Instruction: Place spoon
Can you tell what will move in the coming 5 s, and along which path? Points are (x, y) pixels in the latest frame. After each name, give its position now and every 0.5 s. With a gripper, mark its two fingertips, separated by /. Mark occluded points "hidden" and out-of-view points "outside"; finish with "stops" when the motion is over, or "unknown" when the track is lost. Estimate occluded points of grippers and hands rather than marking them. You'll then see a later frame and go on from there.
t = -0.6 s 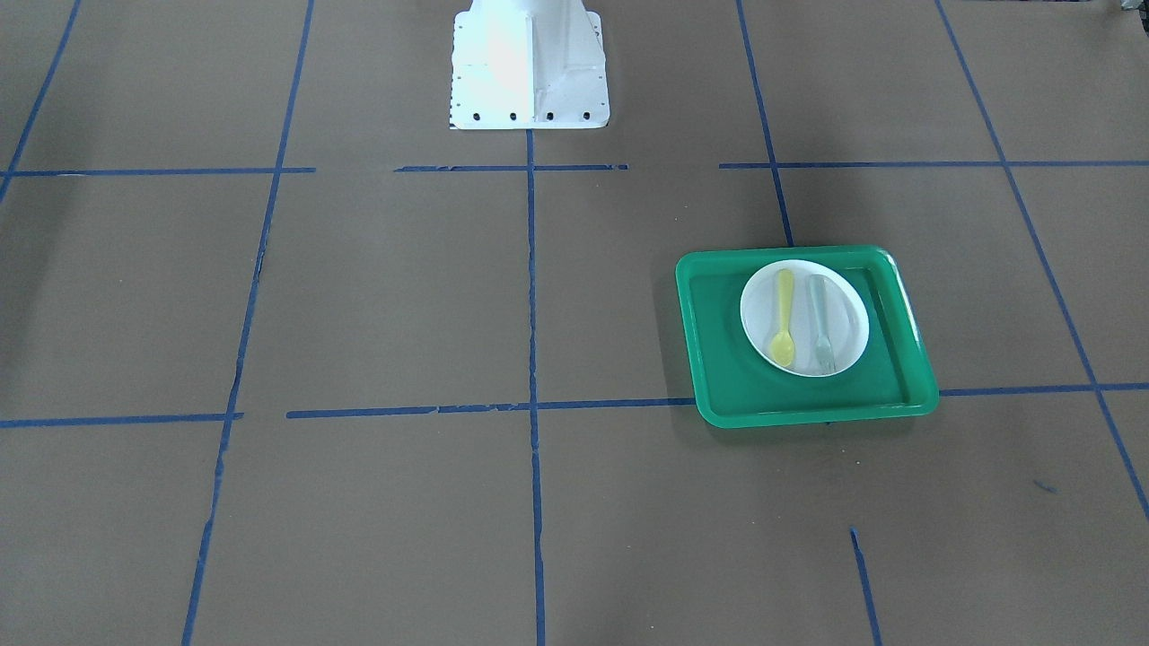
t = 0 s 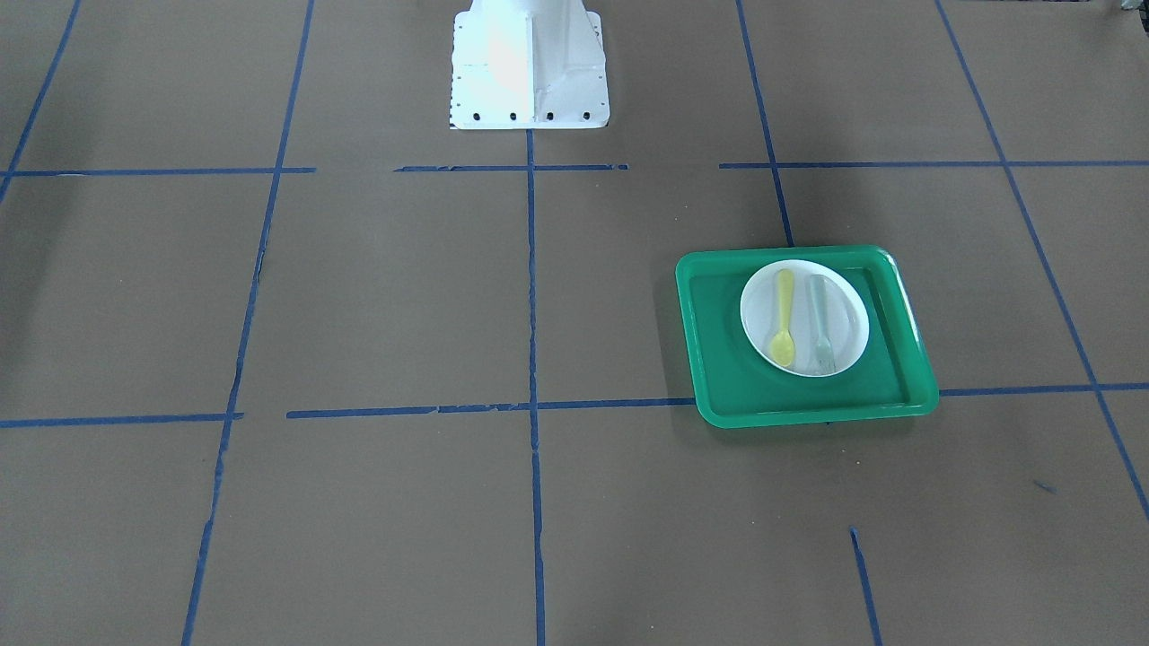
robot's left gripper: outside outside/(1145, 223) (1057, 285)/(986, 270) (921, 324)/(855, 313) (859, 325)/(798, 314) (823, 328)/(780, 320) (812, 329)/(770, 320) (803, 325)/(762, 316) (800, 324)/(759, 315) (794, 324)/(764, 318) (785, 323)/(772, 320)

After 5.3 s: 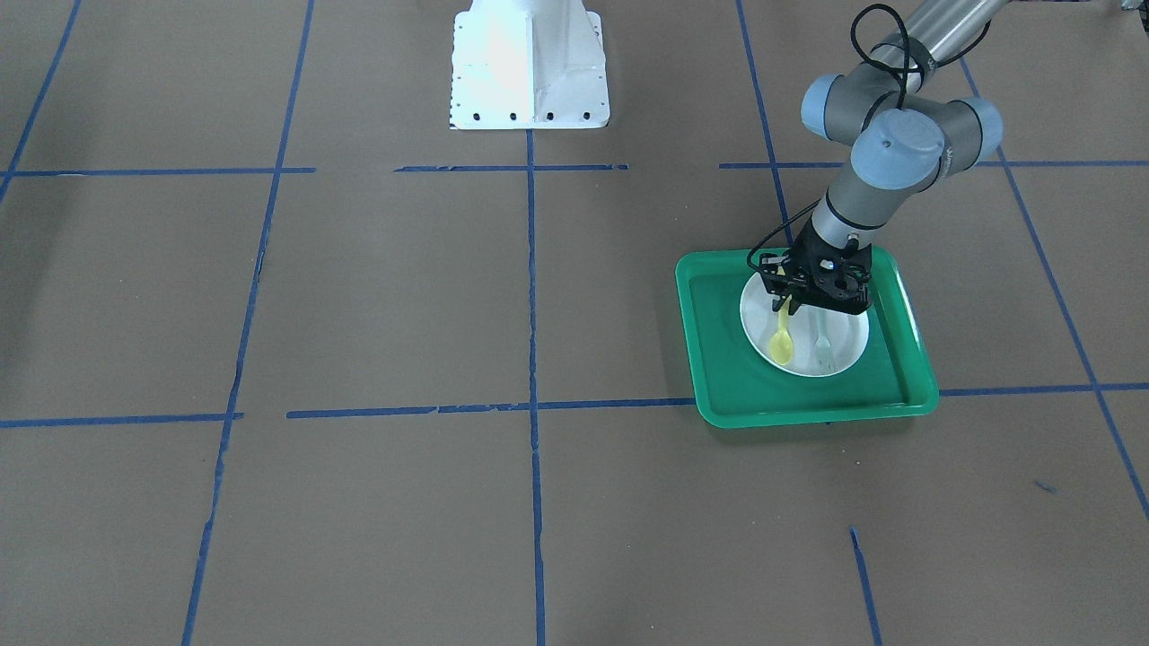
yellow plastic spoon: (783, 319) (789, 324) (782, 343) (761, 341) (741, 339) (720, 337) stops
robot's left gripper: (784, 321)/(771, 319) (799, 325)/(787, 324) (776, 335)/(764, 336) (728, 331)/(716, 331) (720, 330)/(705, 331) (728, 327)/(701, 328) (802, 314)/(739, 317) (1011, 306)/(935, 300) outside outside outside

